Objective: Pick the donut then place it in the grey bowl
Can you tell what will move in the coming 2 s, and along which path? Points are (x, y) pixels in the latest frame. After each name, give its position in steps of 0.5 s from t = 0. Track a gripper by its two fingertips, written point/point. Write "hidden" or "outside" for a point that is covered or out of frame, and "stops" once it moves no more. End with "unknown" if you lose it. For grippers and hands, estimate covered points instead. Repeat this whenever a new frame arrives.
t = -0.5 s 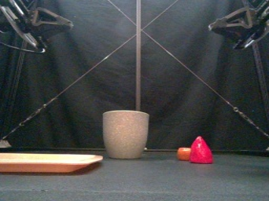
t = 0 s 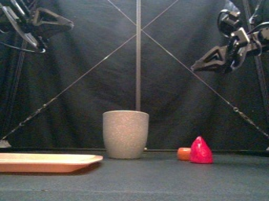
left gripper: (73, 25)/(72, 27) (73, 29)/(72, 31) (74, 37)/(73, 39) (74, 39)/(73, 42) (74, 41)/(73, 44)
right gripper: (192, 68)/(193, 70) (184, 74)/(188, 87) (186, 87)/(196, 106) (186, 117)/(202, 127) (187, 135)/(206, 140)

